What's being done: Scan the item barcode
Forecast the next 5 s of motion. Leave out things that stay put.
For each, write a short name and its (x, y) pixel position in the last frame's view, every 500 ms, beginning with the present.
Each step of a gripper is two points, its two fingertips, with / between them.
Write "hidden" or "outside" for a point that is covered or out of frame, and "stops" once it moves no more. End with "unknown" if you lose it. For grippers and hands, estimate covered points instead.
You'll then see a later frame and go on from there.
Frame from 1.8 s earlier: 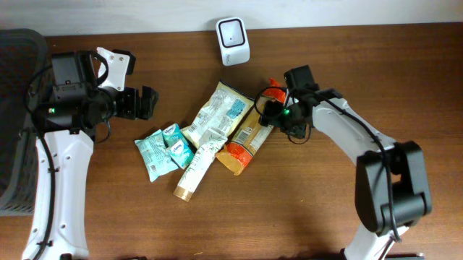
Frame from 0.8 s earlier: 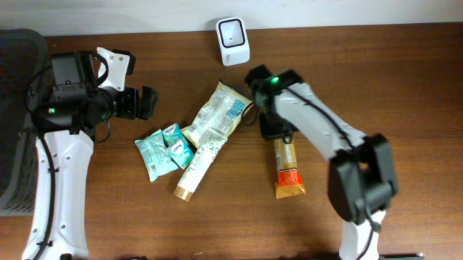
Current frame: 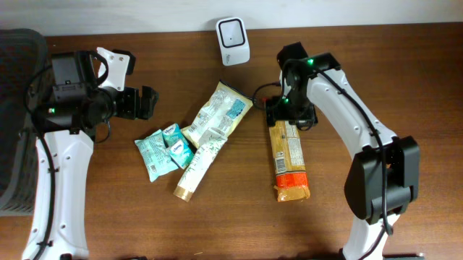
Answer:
orange spaghetti pack: (287, 149) (287, 149) (287, 149) (276, 152) (290, 148) (276, 149) (267, 146) (269, 136) (277, 121) (272, 99) (249, 31)
robot's right gripper: (268, 125)/(296, 125) (283, 137)/(310, 139) (276, 143)/(297, 145) (278, 149)/(283, 150) (291, 141)/(291, 141) (276, 143)/(276, 142) (263, 141)/(271, 140) (266, 139)/(267, 139) (284, 114)/(284, 114) (269, 115)/(270, 115) (240, 12)/(240, 12)

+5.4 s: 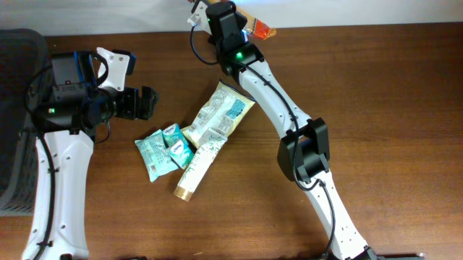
orange spaghetti pack: (233, 13) (223, 18) (329, 52) (332, 116) (333, 129) stops
white tube with gold cap: (201, 165) (201, 165) (201, 165) (201, 165) (201, 165) (201, 167) (206, 169) (217, 168) (227, 166) (225, 170) (224, 174)
robot's right gripper: (224, 13)/(224, 13) (219, 21)/(219, 21) (328, 46)/(328, 46) (326, 118)/(334, 120) (278, 94)/(296, 97) (193, 158)/(223, 158) (207, 176)/(212, 176) (246, 151)/(268, 143) (234, 154)/(234, 154) (231, 166)/(233, 165) (219, 175)/(240, 173)

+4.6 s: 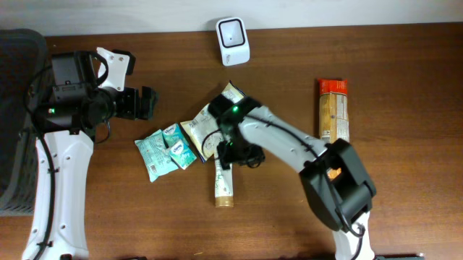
white tube with gold cap: (224, 170) (224, 175) (265, 156) (291, 144) (281, 147) (280, 147) (279, 147) (268, 156) stops
robot's right gripper: (227, 169)/(248, 164) (215, 174)/(236, 173) (264, 155)/(265, 155) (271, 152)/(289, 145) (245, 137)/(262, 132) (269, 152)/(294, 145) (281, 155)/(282, 154) (254, 170)/(267, 163) (267, 133)/(285, 133) (266, 151)/(277, 151) (257, 189)/(270, 186)

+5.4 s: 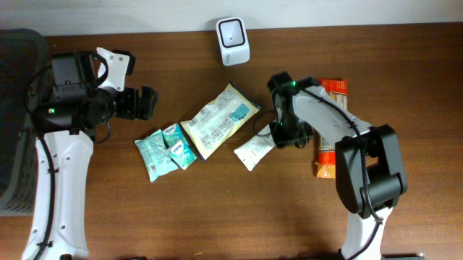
white tube with gold cap: (268, 140) (269, 140) (270, 140) (270, 140) (272, 140) (248, 109) (235, 76) (235, 37) (246, 32) (269, 41) (310, 123)
robot's right gripper: (280, 145)/(293, 143) (240, 130)/(248, 132) (244, 150)/(252, 150) (272, 147)/(288, 151) (267, 149)/(267, 149) (239, 109)/(239, 109) (245, 82)/(245, 82) (236, 35)/(236, 34) (256, 40)/(256, 40) (257, 44)/(258, 44) (309, 132)/(309, 132)

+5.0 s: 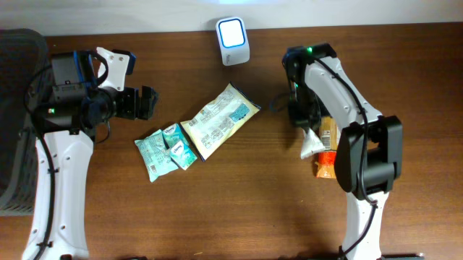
white tube with gold cap: (310, 123) (318, 133) stops
pale yellow snack bag: (220, 121) (220, 121) (220, 121) (220, 121) (221, 129) (223, 136) (227, 136) (244, 106) (261, 77) hidden (245, 4)
robot's right gripper: (309, 132)/(309, 132) (313, 140)/(332, 138) (267, 95)/(288, 95) (225, 105)/(246, 99) (237, 122)/(261, 119) (223, 128)/(229, 127) (244, 105)/(244, 105) (267, 73)/(267, 73) (285, 60)/(285, 60) outside outside

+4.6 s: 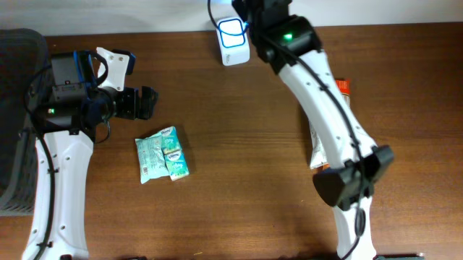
orange spaghetti pack: (337, 129) (337, 129) (337, 129) (337, 129) (337, 129) (337, 129) (337, 129) (337, 129) (338, 129) (349, 129) (356, 129)
white tube with gold cap: (318, 133) (318, 133) (318, 133) (318, 133) (318, 133) (318, 133) (318, 133) (318, 133) (320, 133) (330, 132) hidden
pale yellow snack bag: hidden (245, 4) (250, 2) (250, 7) (282, 35) (329, 114) (286, 134) (284, 134) (290, 133) (336, 123) (313, 130)
robot's right gripper: outside outside outside (250, 2)/(250, 2) (295, 21)/(296, 21) (346, 104)/(346, 104) (336, 79)/(358, 82) (248, 110)/(248, 110) (246, 150)/(247, 150) (304, 136)/(304, 136) (235, 102)/(259, 101)

